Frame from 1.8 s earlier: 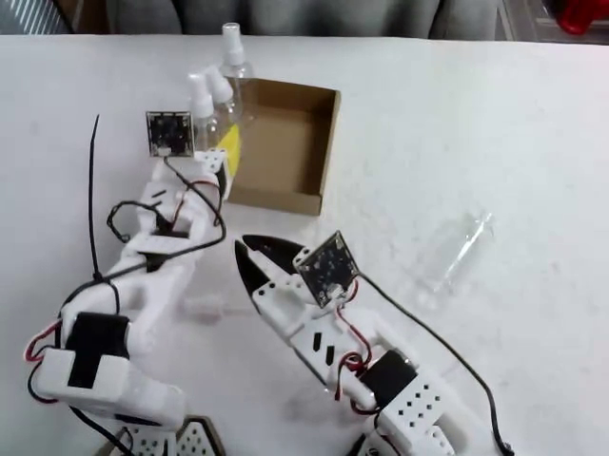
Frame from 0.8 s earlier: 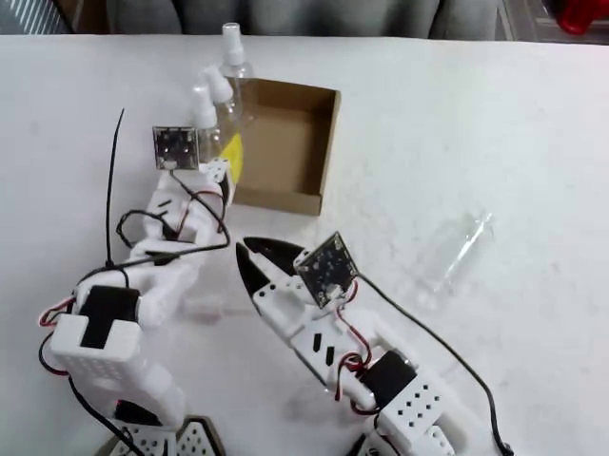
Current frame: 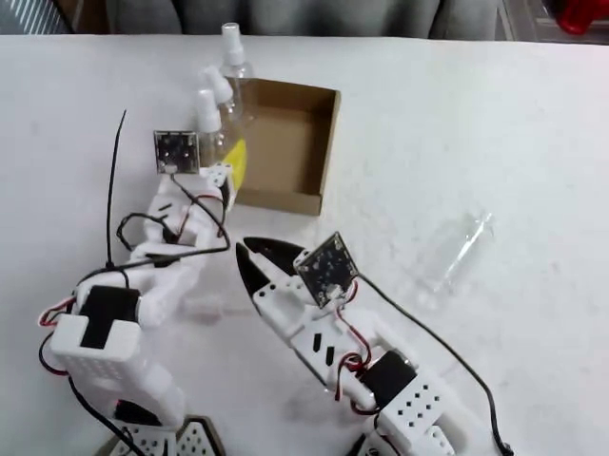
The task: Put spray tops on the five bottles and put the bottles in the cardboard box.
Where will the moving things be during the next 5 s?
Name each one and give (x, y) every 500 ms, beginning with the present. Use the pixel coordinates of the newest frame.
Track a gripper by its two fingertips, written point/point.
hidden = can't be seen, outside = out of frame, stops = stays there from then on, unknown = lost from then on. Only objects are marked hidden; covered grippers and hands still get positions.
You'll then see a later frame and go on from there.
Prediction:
left gripper: (244, 139)/(198, 136) (248, 141)/(199, 136) (251, 142)/(198, 138) (253, 144)/(198, 140) (255, 146)/(197, 142) (237, 189)/(178, 188) (219, 232)/(159, 233) (210, 251)/(149, 253) (199, 258)/(140, 263) (177, 270)/(132, 272) (172, 275)/(133, 280)
right gripper: (237, 242)/(244, 237) (237, 242)/(244, 237) (237, 242)/(244, 237) (237, 242)/(244, 237) (237, 242)/(244, 237) (237, 243)/(244, 238) (238, 244)/(244, 239) (238, 255)/(246, 250) (245, 271)/(252, 265) (251, 284)/(257, 279) (253, 285)/(259, 279)

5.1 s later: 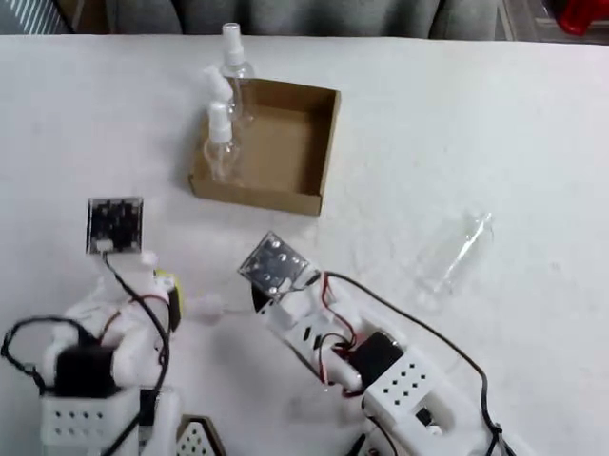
white spray top with tube: (219, 310) (219, 310) (215, 301) (209, 288) (209, 287) (209, 287) (202, 280) (194, 272) (187, 265) (180, 259) (181, 260)
left gripper: (172, 276)/(134, 281) (207, 299)/(176, 296) (215, 302)/(188, 296) (215, 271)/(184, 285) (236, 232)/(181, 280) (245, 237)/(184, 282) (217, 240)/(175, 273) (204, 233)/(166, 264) (198, 226)/(158, 256) (191, 220)/(152, 249) (185, 226)/(156, 251)
right gripper: (253, 284)/(260, 278) (268, 262)/(275, 257) stops

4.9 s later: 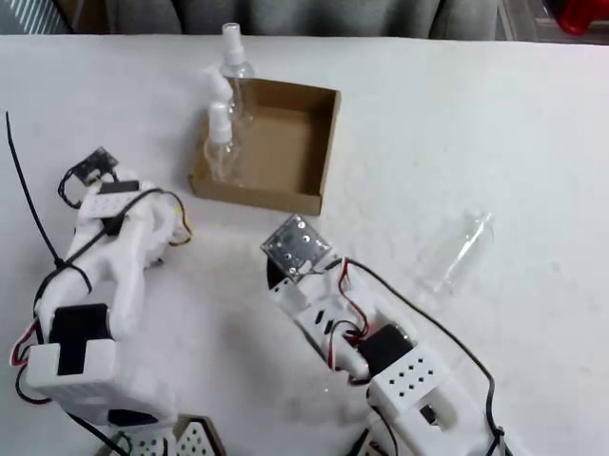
white spray top with tube: (179, 259) (188, 261) (230, 261) (232, 261) (233, 260) (230, 264) (234, 263) stops
clear plastic bottle: (358, 369) (358, 369) (358, 369) (358, 369) (358, 369) (358, 369) (358, 369) (358, 369) (356, 366) (344, 343) (317, 277)
left gripper: (181, 223)/(152, 250) (200, 237)/(170, 256) (257, 242)/(222, 244) (250, 238)/(213, 239) (242, 234)/(204, 234) (249, 249)/(206, 245) (292, 334)/(270, 303) (338, 413)/(334, 366) (364, 453)/(365, 401) (360, 435)/(359, 380) (359, 379)/(347, 351)
right gripper: (268, 262)/(275, 257) (272, 260)/(279, 256) (440, 249)/(449, 247) (440, 270)/(447, 266) (440, 292)/(446, 286) (472, 296)/(479, 290) (536, 296)/(544, 292) (571, 296)/(580, 293) (590, 292)/(598, 291) stops

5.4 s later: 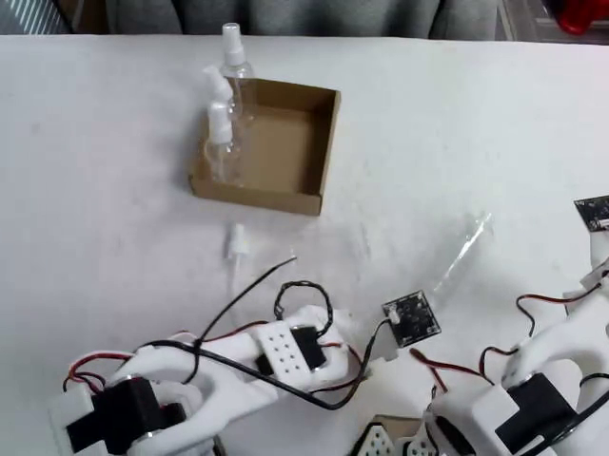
white spray top with tube: hidden hidden hidden hidden hidden (174, 296) (177, 296) (179, 295) (180, 289) (189, 276) (199, 271)
left gripper: (348, 369)/(343, 351) (331, 366)/(327, 348) (260, 346)/(258, 329) (194, 315)/(190, 299) (188, 302)/(176, 292) (183, 290)/(163, 285) (188, 295)/(153, 288) (185, 300)/(151, 293) (175, 287)/(152, 283) (173, 260)/(154, 264) (188, 247)/(168, 253)
right gripper: (589, 292)/(598, 290) (590, 292)/(598, 290) (592, 294)/(600, 293) (592, 294)/(600, 293) (592, 294)/(600, 293) (592, 294)/(600, 293) (589, 296)/(598, 294) (583, 294)/(592, 292) (574, 290)/(582, 287) (569, 288)/(578, 285) (557, 283)/(566, 279)

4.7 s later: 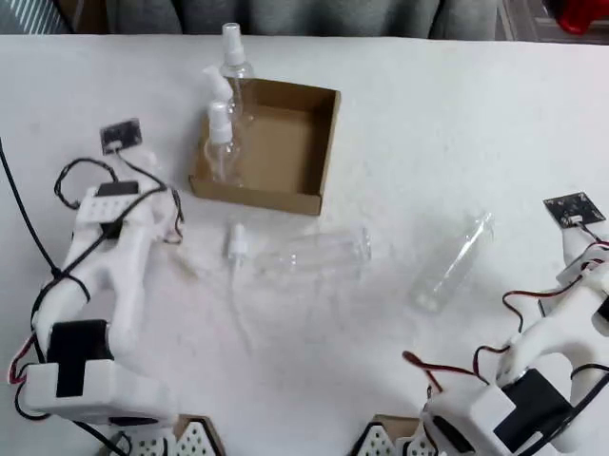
clear plastic bottle: (314, 251) (314, 251) (314, 251) (314, 251) (314, 251) (314, 251) (314, 251) (314, 251) (328, 243) (440, 231) (549, 276)
left gripper: (174, 247)/(155, 255) (198, 247)/(177, 253) (158, 237)/(139, 245) (145, 234)/(128, 242) stops
right gripper: (569, 288)/(578, 285) (549, 279)/(558, 276) (435, 251)/(442, 240) (327, 276)/(327, 240) (311, 280)/(303, 235) (305, 283)/(296, 234) (309, 276)/(296, 232) (311, 272)/(299, 233) (329, 263)/(317, 226) (422, 247)/(427, 211) (533, 285)/(551, 255)

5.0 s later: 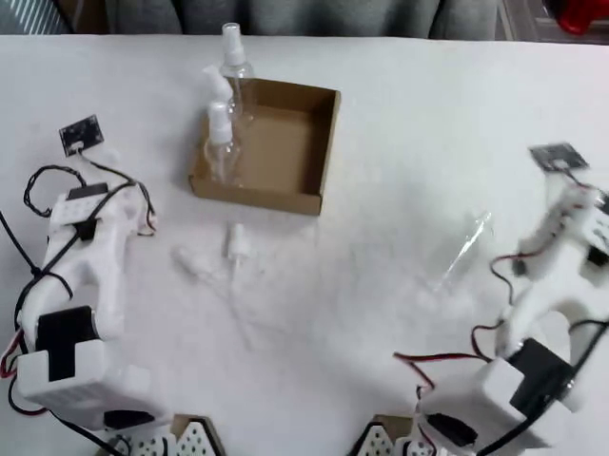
right gripper: (533, 285)/(551, 255) (559, 307)/(581, 278) (558, 308)/(579, 279) (561, 311)/(582, 282) (559, 308)/(580, 279) (559, 308)/(580, 279) (561, 309)/(582, 281) (562, 308)/(583, 279) (563, 305)/(584, 277) (564, 302)/(585, 274) (561, 300)/(582, 271)

